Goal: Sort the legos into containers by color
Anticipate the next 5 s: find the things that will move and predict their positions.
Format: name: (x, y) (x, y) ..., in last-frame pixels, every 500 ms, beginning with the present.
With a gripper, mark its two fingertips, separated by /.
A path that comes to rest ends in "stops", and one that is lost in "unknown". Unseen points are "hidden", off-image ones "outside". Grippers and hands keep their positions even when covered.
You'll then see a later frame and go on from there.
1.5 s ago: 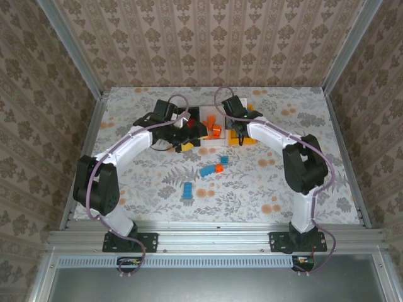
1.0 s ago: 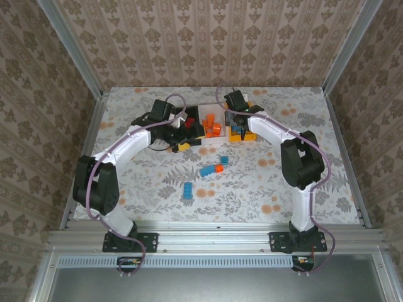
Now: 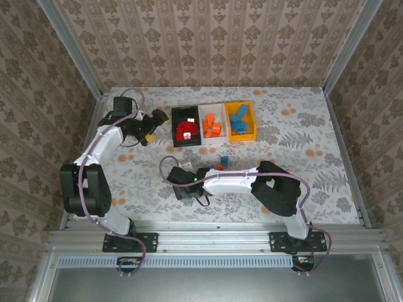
long blue lego brick: (188, 190) hidden hidden hidden hidden hidden (234, 123) stops
long blue lego brick: (207, 171) (207, 171) (207, 171) (207, 171) (207, 171) (207, 171) hidden hidden hidden hidden (241, 126)
small orange lego brick: (219, 168) (219, 168) (219, 168) (219, 168) (219, 168) (219, 168) (219, 168) hidden hidden hidden (218, 159)
robot's left gripper: (156, 136)/(168, 121) (157, 136)/(169, 121) (158, 136)/(170, 121) (178, 140)/(191, 127) (187, 146)/(201, 134) (175, 140)/(188, 128) (168, 138)/(180, 124) (167, 137)/(180, 123) (166, 137)/(177, 122) (165, 136)/(177, 121) (195, 145)/(211, 136)
robot's right gripper: (181, 190)/(196, 185) (183, 188)/(189, 186) (186, 175)/(192, 173) (228, 128)/(235, 128) (233, 118)/(246, 118) (205, 155)/(221, 153) (193, 178)/(210, 179) (191, 168)/(208, 169) (202, 159)/(210, 159) (204, 150)/(209, 150) (237, 110)/(242, 111)

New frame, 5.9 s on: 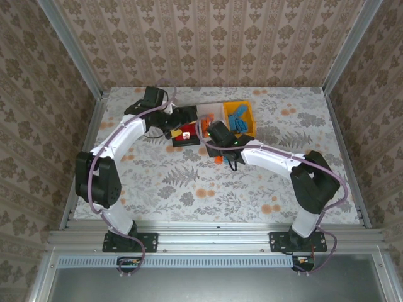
small orange lego brick: (218, 159) hidden hidden hidden hidden hidden hidden hidden (208, 121) stops
robot's left gripper: (182, 132)/(197, 121) (182, 128)/(196, 117) (182, 128)/(196, 117) (182, 128)/(196, 117) (181, 128)/(195, 116) (172, 125)/(184, 112) (161, 123)/(173, 109) (162, 123)/(173, 108) (175, 126)/(188, 113) (192, 137)/(206, 126) (190, 136)/(204, 125)
robot's right gripper: (212, 146)/(225, 142) (217, 166)/(228, 157) (220, 153)/(230, 145) (219, 152)/(227, 147) (218, 151)/(224, 148) (209, 131)/(214, 128) (205, 120)/(211, 118) (201, 120)/(213, 114) (218, 140)/(235, 137) (224, 159)/(238, 161) (228, 153)/(234, 153)

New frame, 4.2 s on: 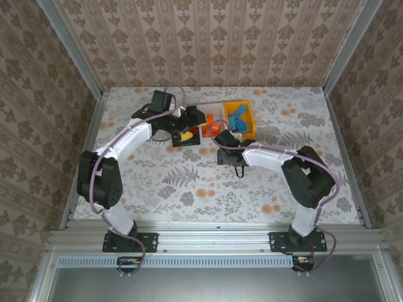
robot's left gripper: (192, 135)/(206, 123) (191, 137)/(206, 125) (189, 136)/(203, 124) (182, 133)/(195, 120) (178, 131)/(191, 118) (155, 113)/(175, 105) (134, 128)/(159, 128) (118, 151)/(141, 151) (123, 139)/(145, 140) stops
robot's right gripper: (224, 158)/(242, 158) (228, 157)/(235, 158) (227, 147)/(233, 146) (236, 104)/(242, 104) (232, 112)/(244, 112) (223, 116)/(248, 112) (236, 126)/(260, 127) (259, 136)/(284, 135) (272, 145)/(294, 145) (272, 139)/(294, 140) (271, 139)/(294, 140)

